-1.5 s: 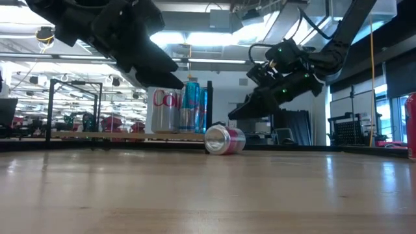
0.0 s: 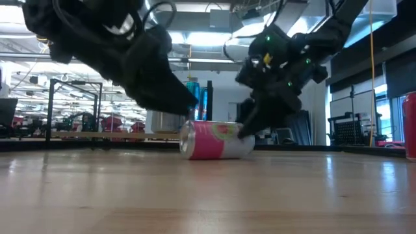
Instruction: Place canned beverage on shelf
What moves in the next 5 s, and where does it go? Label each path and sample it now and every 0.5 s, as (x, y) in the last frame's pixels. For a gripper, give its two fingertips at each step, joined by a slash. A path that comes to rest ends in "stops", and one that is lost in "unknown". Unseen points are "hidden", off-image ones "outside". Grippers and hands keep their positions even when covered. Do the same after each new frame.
pink and white Spindrift can: (217, 140) (227, 126) (238, 112) (265, 100) (313, 103) (341, 116) (343, 120) (339, 122) stops
robot's left gripper: (191, 114)/(198, 105) (207, 129)/(217, 126) (185, 120)/(187, 116) (169, 125)/(159, 125) (164, 130)/(151, 129) (165, 129)/(152, 126) (164, 129)/(151, 126) (164, 129)/(151, 126) (177, 108)/(169, 93) (247, 62)/(263, 38) (313, 107)/(356, 98)
robot's right gripper: (239, 137)/(229, 138) (236, 149)/(225, 147) (246, 141)/(239, 139) (272, 90)/(268, 93) (338, 99)/(331, 102) (371, 107)/(357, 112) (378, 114)/(359, 117) (369, 111)/(348, 115) (347, 60)/(329, 71) (380, 73)/(366, 75) (360, 90)/(353, 83)

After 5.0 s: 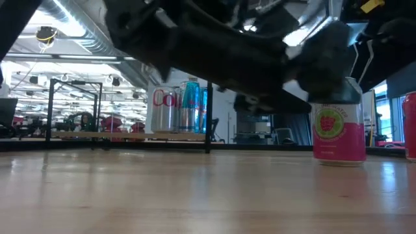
pink and white Spindrift can: (339, 122) (341, 121) (343, 121) (340, 121) (338, 121) (336, 121) (334, 121) (333, 121) (329, 121) (314, 124) (315, 123)
robot's left gripper: (313, 107)/(356, 98) (309, 124)/(350, 120) (321, 124)/(366, 121) (320, 109)/(370, 105) (297, 122)/(337, 123) (284, 117)/(324, 122) (305, 121)/(348, 114) (308, 122)/(351, 118) (302, 126)/(351, 115) (293, 126)/(336, 120) (304, 123)/(332, 122)
robot's right gripper: (360, 90)/(353, 83) (353, 86)/(345, 83) (357, 86)/(347, 84) (365, 91)/(353, 87) (357, 99)/(348, 94) (366, 98)/(350, 98) (361, 99)/(347, 95) (360, 100)/(347, 94) (354, 98)/(343, 92) (346, 90)/(334, 89) (354, 91)/(338, 92)

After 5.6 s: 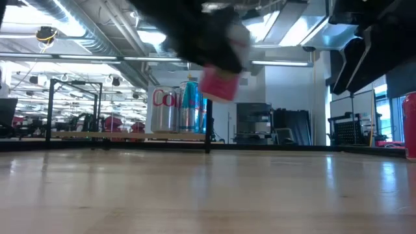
pink and white Spindrift can: (225, 62) (156, 64) (137, 80) (139, 94) (142, 109) (141, 110) (137, 111) stops
robot's left gripper: (222, 68)/(238, 69) (151, 65)/(160, 61) (132, 86)/(141, 84) (137, 98)/(145, 96) (140, 112)/(149, 109) (141, 114)/(149, 113) (138, 108)/(150, 106) (137, 84)/(147, 78) (148, 65)/(152, 49) (155, 75)/(156, 52) (175, 58)/(162, 5)
robot's right gripper: (351, 89)/(338, 92) (320, 67)/(312, 77) (284, 88)/(286, 90) (268, 110)/(275, 107) (259, 109)/(268, 104) (256, 113)/(266, 107) (257, 113)/(264, 108) (258, 114)/(264, 108) (247, 104)/(256, 101) (266, 78)/(268, 86) outside/(341, 30)

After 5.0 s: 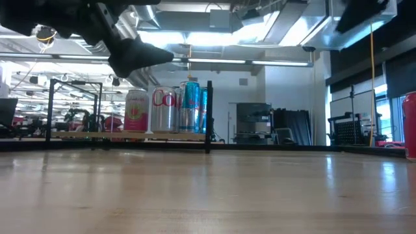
pink and white Spindrift can: hidden hidden hidden hidden hidden (346, 82) (318, 108) (308, 115) (307, 115) stops
robot's left gripper: (175, 58)/(162, 5) (209, 26)/outside outside outside outside outside outside outside (216, 68)/outside (264, 105)/(318, 83) (232, 113)/(278, 108)
robot's right gripper: outside/(341, 30) outside outside outside outside (407, 20)/(392, 49) (323, 75)/(323, 88) (321, 63)/(316, 87) (385, 6)/(355, 36) (374, 44)/(360, 57) (375, 48)/(360, 61)

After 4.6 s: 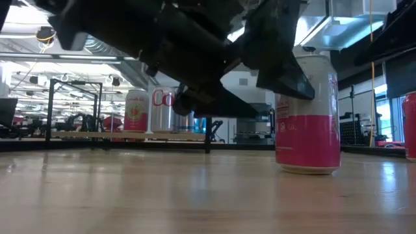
pink and white Spindrift can: (307, 115) (304, 116) (301, 117) (298, 118) (298, 118) (298, 118) (298, 118) (297, 118) (235, 55) (173, 58) (115, 81)
robot's left gripper: (259, 112)/(311, 93) (221, 101)/(266, 97) (254, 107)/(301, 94) (224, 113)/(263, 116) (250, 65)/(291, 44) (281, 69)/(321, 43) (282, 89)/(321, 71) (285, 102)/(316, 93) (247, 44)/(266, 37) (145, 9)/(152, 3) (114, 64)/(118, 67)
robot's right gripper: (374, 49)/(360, 60) (375, 47)/(361, 61) (373, 41)/(358, 57) (372, 40)/(357, 57) (372, 38)/(357, 56) (370, 37)/(355, 53) (368, 35)/(354, 52) (369, 33)/(354, 51) (372, 36)/(355, 53) (352, 48)/(341, 54) (305, 82)/(312, 74)

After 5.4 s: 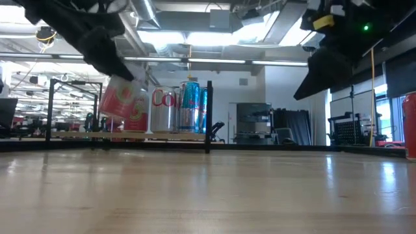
pink and white Spindrift can: (122, 90) (129, 98) (136, 106) (135, 108) (135, 109) (129, 109) (128, 109) (129, 109) stops
robot's left gripper: (131, 81)/(132, 78) (134, 92)/(137, 90) (142, 95)/(145, 94) (141, 100)/(144, 98) (140, 101)/(145, 98) (142, 81)/(148, 76) (101, 78)/(115, 77) (102, 95)/(115, 95) (108, 68)/(114, 51) (95, 49)/(95, 7) outside
robot's right gripper: (297, 95)/(307, 83) (295, 103)/(307, 90) (288, 100)/(299, 88) (287, 99)/(298, 88) (287, 99)/(298, 88) (287, 100)/(298, 88) (283, 98)/(295, 87) (282, 97)/(293, 86) (277, 93)/(289, 84) (274, 93)/(284, 87) (290, 56)/(287, 68)

